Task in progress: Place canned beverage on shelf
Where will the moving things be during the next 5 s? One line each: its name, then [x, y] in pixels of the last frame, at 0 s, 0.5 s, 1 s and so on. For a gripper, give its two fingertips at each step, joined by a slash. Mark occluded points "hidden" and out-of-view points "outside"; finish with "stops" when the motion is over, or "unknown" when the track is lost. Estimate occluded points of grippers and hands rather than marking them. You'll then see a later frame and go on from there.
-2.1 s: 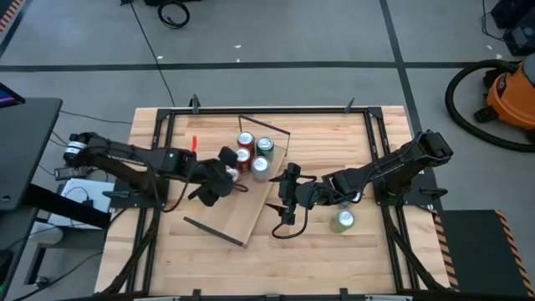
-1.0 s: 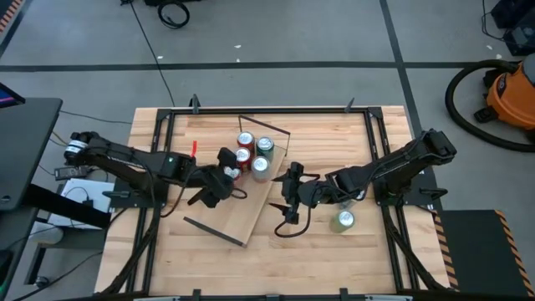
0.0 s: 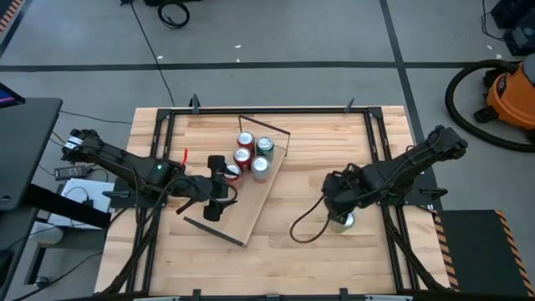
slim silver can with blue tab: hidden hidden hidden hidden [318, 196] [297, 196] [276, 195] [267, 195] [266, 194] [265, 194] [262, 199]
robot's left gripper: [239, 175]/[237, 200] [238, 175]/[236, 200] [238, 175]/[235, 200] [232, 176]/[230, 201] [223, 170]/[222, 196] [230, 179]/[229, 205] [255, 183]/[256, 208] [263, 182]/[264, 206] [262, 184]/[263, 202] [260, 187]/[260, 201] [256, 192]/[256, 206]
robot's right gripper: [331, 205]/[338, 186] [342, 200]/[352, 184] [346, 206]/[356, 190] [345, 203]/[351, 192] [320, 201]/[324, 188] [290, 202]/[293, 187] [281, 199]/[283, 184] [270, 202]/[271, 185] [266, 200]/[267, 184] [262, 200]/[264, 178] [267, 206]/[270, 182]

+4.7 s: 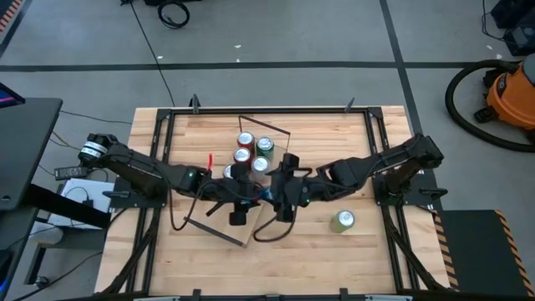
slim silver can with blue tab: [265, 194] [260, 201] [257, 200] [254, 196] [253, 196] [253, 194] [256, 192] [255, 194] [254, 192] [256, 187] [256, 185]
robot's left gripper: [259, 188]/[260, 202] [254, 194]/[253, 208] [254, 194]/[254, 208] [255, 190]/[255, 205] [256, 191]/[255, 206] [256, 189]/[255, 204] [249, 182]/[249, 202] [237, 172]/[236, 193] [232, 165]/[232, 186] stops
robot's right gripper: [263, 198]/[266, 175] [269, 209]/[273, 185] [272, 216]/[276, 194] [255, 210]/[260, 188] [246, 205]/[249, 182] [243, 199]/[247, 183] [245, 199]/[249, 183] [246, 198]/[250, 182] [243, 191]/[248, 177] [245, 189]/[250, 176] [247, 188]/[252, 175]

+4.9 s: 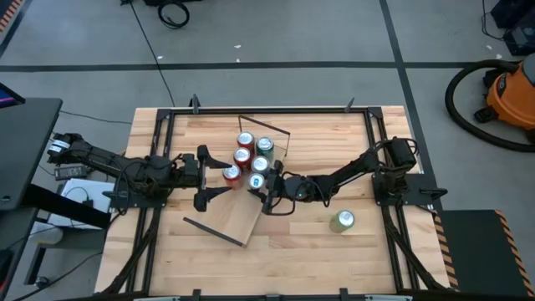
robot's right gripper: [247, 189]/[252, 176] [246, 191]/[251, 175] [242, 192]/[247, 175] [236, 188]/[243, 169] [236, 180]/[244, 161] [233, 179]/[241, 159] [250, 199]/[253, 178] [286, 220]/[288, 198] [324, 235]/[324, 213] [336, 227]/[344, 206] [338, 229]/[352, 211]

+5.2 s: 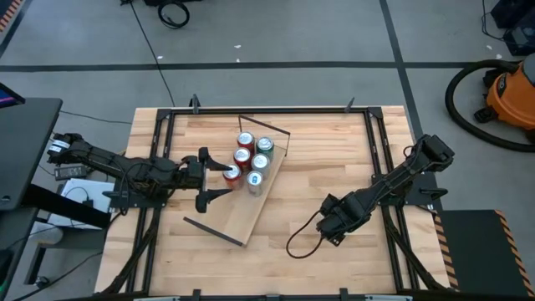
light green can: hidden hidden hidden [279, 204] [262, 202] [257, 205] [257, 204] [249, 203] [237, 205] stops
robot's left gripper: [232, 169]/[232, 190] [232, 170]/[232, 191] [233, 178]/[230, 199] [241, 184]/[239, 205] [258, 192]/[255, 215] [256, 194]/[253, 217] [254, 196]/[252, 214] [248, 197]/[246, 215] [240, 201]/[237, 219] [242, 198]/[239, 217] [244, 194]/[241, 214]
robot's right gripper: [338, 232]/[351, 214] [334, 232]/[344, 218] [308, 224]/[316, 207] [281, 215]/[286, 196] [264, 213]/[267, 194] [257, 214]/[259, 194] [254, 213]/[256, 191] [262, 217]/[265, 193] [256, 224]/[259, 200] [246, 217]/[251, 193] [234, 210]/[240, 185]

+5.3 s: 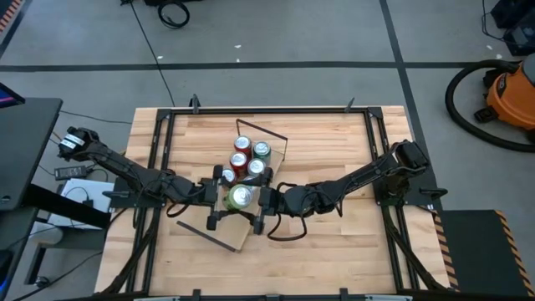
light green can: [238, 197] [241, 196] [242, 198] [240, 210] [237, 215] [240, 215] [240, 214] [240, 214] [240, 213] [241, 213] [243, 210]
robot's left gripper: [245, 192]/[242, 212] [245, 190]/[243, 211] [231, 185]/[228, 212] [217, 176]/[212, 204] [210, 171]/[205, 198] stops
robot's right gripper: [230, 206]/[236, 180] [230, 202]/[236, 180] [234, 204]/[241, 182] [232, 219]/[238, 198] [229, 223]/[237, 204] [233, 220]/[241, 202] [233, 219]/[242, 200] [230, 218]/[240, 197] [228, 214]/[237, 193] [230, 218]/[237, 196] [233, 211]/[241, 190]

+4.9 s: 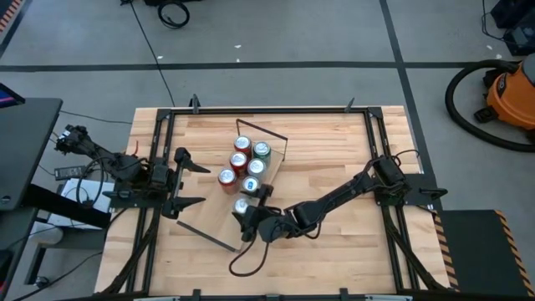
robot's left gripper: [211, 172]/[205, 199] [211, 172]/[206, 199] [207, 171]/[202, 197] [199, 170]/[195, 192] [192, 161]/[190, 181] [185, 155]/[183, 174] [189, 157]/[187, 175] [194, 164]/[191, 181] [193, 161]/[192, 179] [201, 167]/[201, 184] [204, 173]/[203, 191]
robot's right gripper: [232, 211]/[241, 190] [231, 210]/[239, 189] [253, 198]/[262, 177] [284, 185]/[293, 166] [305, 174]/[314, 157] [317, 165]/[325, 150] [326, 165]/[332, 150] [334, 161]/[338, 146] [341, 158]/[343, 141] [339, 159]/[342, 142] [339, 151]/[345, 138]

